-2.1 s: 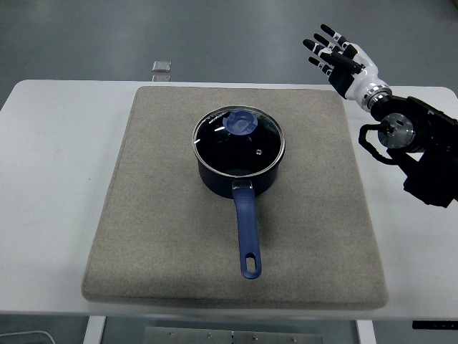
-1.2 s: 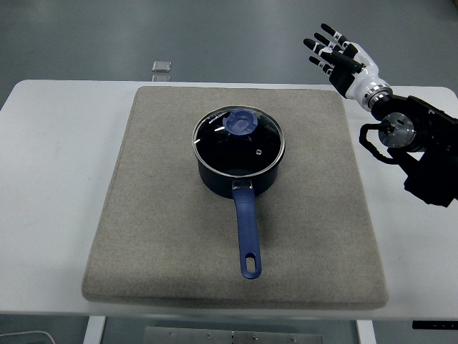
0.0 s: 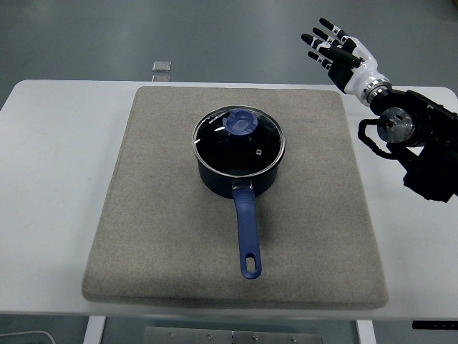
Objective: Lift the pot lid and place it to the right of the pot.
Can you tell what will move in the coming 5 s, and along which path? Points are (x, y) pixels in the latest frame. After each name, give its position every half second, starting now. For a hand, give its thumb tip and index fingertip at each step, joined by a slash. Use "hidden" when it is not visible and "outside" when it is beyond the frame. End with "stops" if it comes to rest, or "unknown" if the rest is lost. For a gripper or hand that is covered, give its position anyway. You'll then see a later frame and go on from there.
white and black robot hand: (303, 36)/(321, 20) (298, 24)/(317, 3) outside (255, 17)/(247, 0) (241, 62)/(205, 12) (252, 86)/(206, 39) (253, 103)/(201, 64) (248, 113)/(197, 81) (243, 131)/(194, 107) (251, 138)/(199, 120) (249, 140)/(199, 121)

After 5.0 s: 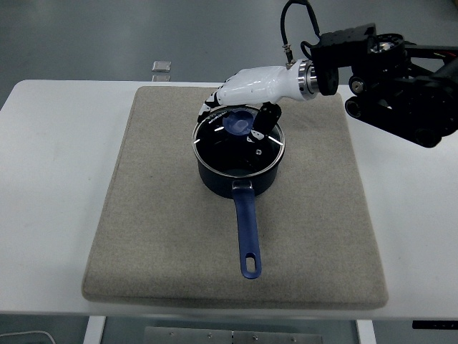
glass pot lid with blue knob: (238, 141) (238, 141) (238, 141) (238, 141) (238, 141) (238, 141) (238, 141) (236, 142) (233, 142) (234, 139) (238, 124)
white and black robot hand: (248, 140)/(199, 121) (253, 138)/(205, 120) (254, 137)/(205, 119) (255, 136)/(208, 119) (254, 136)/(208, 119) (252, 138)/(207, 121) (252, 138)/(211, 122) (248, 139)/(214, 128) (244, 138)/(210, 129) (246, 135)/(213, 126) (249, 122)/(221, 109)

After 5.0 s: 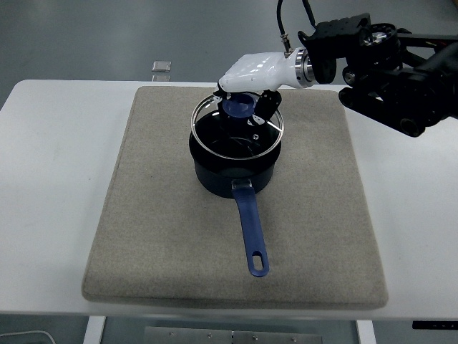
glass pot lid with blue knob: (238, 125) (254, 100) (281, 91) (311, 99) (330, 116) (344, 127) (346, 141) (340, 154) (343, 163) (342, 173) (341, 178)
white and black robot hand: (249, 123)/(220, 110) (259, 99)/(238, 91) (285, 91)/(266, 81) (314, 100)/(296, 90) (333, 116)/(314, 108) (347, 127)/(328, 119) (350, 139)/(331, 132) (344, 152)/(325, 144) (349, 161)/(330, 153) (348, 173)/(330, 164) (347, 180)/(330, 172)

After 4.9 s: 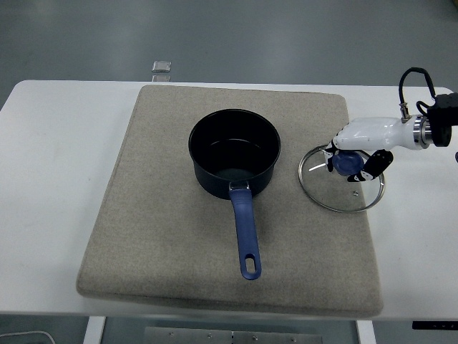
white and black robot hand: (348, 179)/(330, 171) (342, 182)/(330, 176) (339, 180)/(307, 158) (331, 166)/(296, 138) (318, 132)/(284, 97) outside (379, 0)/(404, 0) (366, 0)/(392, 0) (364, 7)/(389, 4) (357, 16)/(382, 8) (344, 24)/(367, 11)

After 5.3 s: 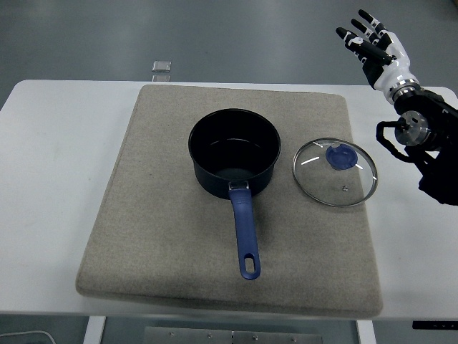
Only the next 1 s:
white and black robot hand: (337, 29)/(359, 11) (339, 25)/(363, 9) (343, 22)/(366, 8)

